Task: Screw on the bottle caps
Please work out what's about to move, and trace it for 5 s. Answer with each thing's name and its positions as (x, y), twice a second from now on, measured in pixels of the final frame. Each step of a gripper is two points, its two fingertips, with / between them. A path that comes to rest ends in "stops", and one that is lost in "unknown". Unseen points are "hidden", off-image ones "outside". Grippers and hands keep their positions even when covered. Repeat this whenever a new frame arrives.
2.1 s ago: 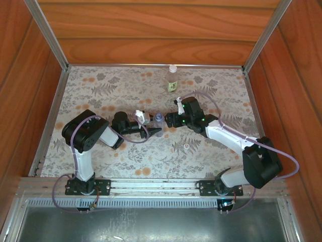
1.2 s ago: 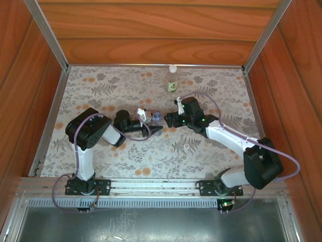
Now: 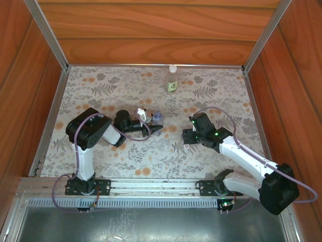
white bottle cap: (186, 146) hidden hidden hidden hidden hidden hidden (158, 113) (157, 113) hidden hidden
robot's right gripper: (183, 135)/(196, 134) (184, 144)/(193, 143) (183, 146)/(190, 145) (184, 146)/(190, 145) (183, 141)/(188, 140) (176, 122)/(182, 121) (161, 110)/(167, 108) (156, 114)/(162, 111) stops

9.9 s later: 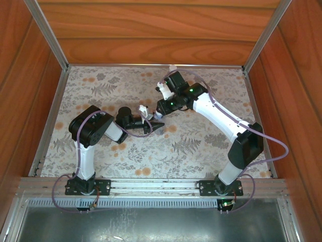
white bottle cap: (158, 112) (159, 112) (159, 112) (159, 112) (160, 112) (160, 111) (160, 111) (163, 115) (166, 120) (166, 124) (167, 124)
robot's left gripper: (163, 117)/(164, 124) (163, 117)/(164, 124) (163, 117)/(164, 124) (163, 117)/(164, 124) (163, 117)/(164, 124) (163, 116)/(165, 124) (163, 117)/(165, 124) (166, 119)/(167, 126) (167, 121)/(167, 130) (165, 125)/(165, 134) (165, 125)/(165, 134)
robot's right gripper: (157, 111)/(163, 108) (159, 111)/(164, 108) (161, 111)/(164, 110) (160, 111)/(163, 109) (162, 117)/(164, 116) (160, 108)/(164, 107) (162, 118)/(164, 117) (164, 121)/(173, 110) (171, 129)/(171, 116) (167, 130)/(166, 119) (166, 129)/(165, 121)

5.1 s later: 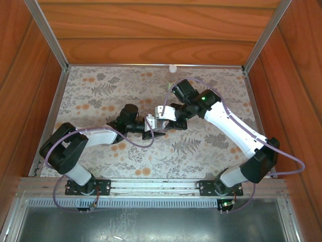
white bottle cap: (167, 124) (167, 122) (167, 120) (167, 119) (166, 122) (166, 125) (165, 128) (165, 125) (165, 122) (165, 120) (165, 117)
robot's left gripper: (165, 125)/(165, 134) (164, 124)/(165, 133) (163, 115)/(165, 124) (163, 118)/(164, 127) (162, 124)/(162, 134) (161, 126)/(161, 135) (161, 126)/(162, 136) (161, 126)/(161, 136) (158, 117)/(159, 127) (156, 116)/(158, 126) (155, 116)/(158, 130)
robot's right gripper: (166, 129)/(165, 121) (165, 127)/(165, 121) (165, 116)/(170, 114) (165, 115)/(175, 108) (168, 131)/(166, 116) (166, 133)/(164, 121) (165, 135)/(163, 124) (164, 132)/(163, 126) (161, 123)/(164, 118) (160, 120)/(164, 118) (163, 117)/(167, 115)

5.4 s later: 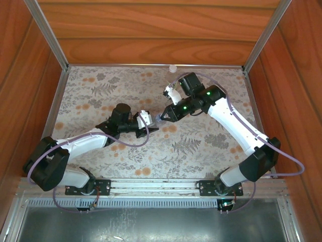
clear plastic bottle: (154, 123) (154, 120) (154, 119) (154, 118) (155, 117) (165, 113) (182, 96) (185, 91) (187, 89) stops
white bottle cap: (165, 115) (164, 112) (163, 110) (163, 109) (164, 108) (172, 102) (185, 86) (186, 81) (191, 79) (189, 79) (192, 78)
robot's left gripper: (156, 119)/(158, 129) (158, 118)/(159, 127) (159, 118)/(161, 127) (159, 119)/(160, 127) (160, 117)/(161, 126) (148, 109)/(157, 126) (143, 110)/(156, 123) (144, 109)/(157, 121) (127, 105)/(143, 115) (95, 103)/(114, 107) (81, 111)/(99, 110)
robot's right gripper: (162, 118)/(166, 116) (162, 120)/(171, 109) (157, 120)/(163, 109) (156, 119)/(161, 109) (156, 119)/(160, 112) (164, 113)/(170, 108) (180, 92)/(189, 90) (182, 87)/(192, 84) (185, 83)/(203, 78) (199, 108)/(217, 107) (207, 108)/(223, 109)

